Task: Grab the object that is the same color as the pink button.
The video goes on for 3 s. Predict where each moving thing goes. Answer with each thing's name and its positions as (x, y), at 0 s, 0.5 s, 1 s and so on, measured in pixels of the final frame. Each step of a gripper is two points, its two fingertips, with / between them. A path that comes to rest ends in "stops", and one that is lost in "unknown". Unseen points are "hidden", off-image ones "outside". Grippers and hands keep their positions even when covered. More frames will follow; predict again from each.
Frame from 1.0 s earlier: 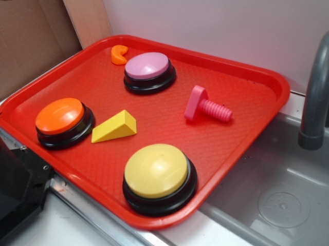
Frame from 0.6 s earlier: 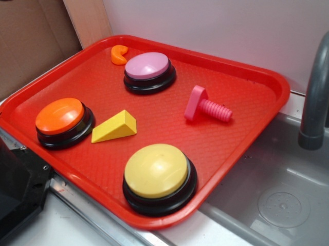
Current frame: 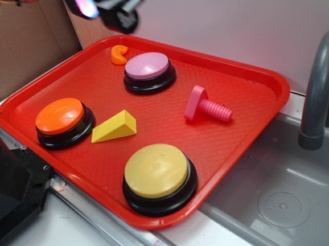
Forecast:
pink plastic bolt: (206, 106) (206, 106) (207, 105) (208, 103) (204, 99) (177, 67) (120, 9)
robot's right gripper: (91, 23)/(122, 33) (170, 74)/(202, 86) (185, 104)/(214, 120) (193, 107)/(210, 117) (185, 105)/(200, 112) (162, 78)/(178, 82) (104, 25)/(119, 25)

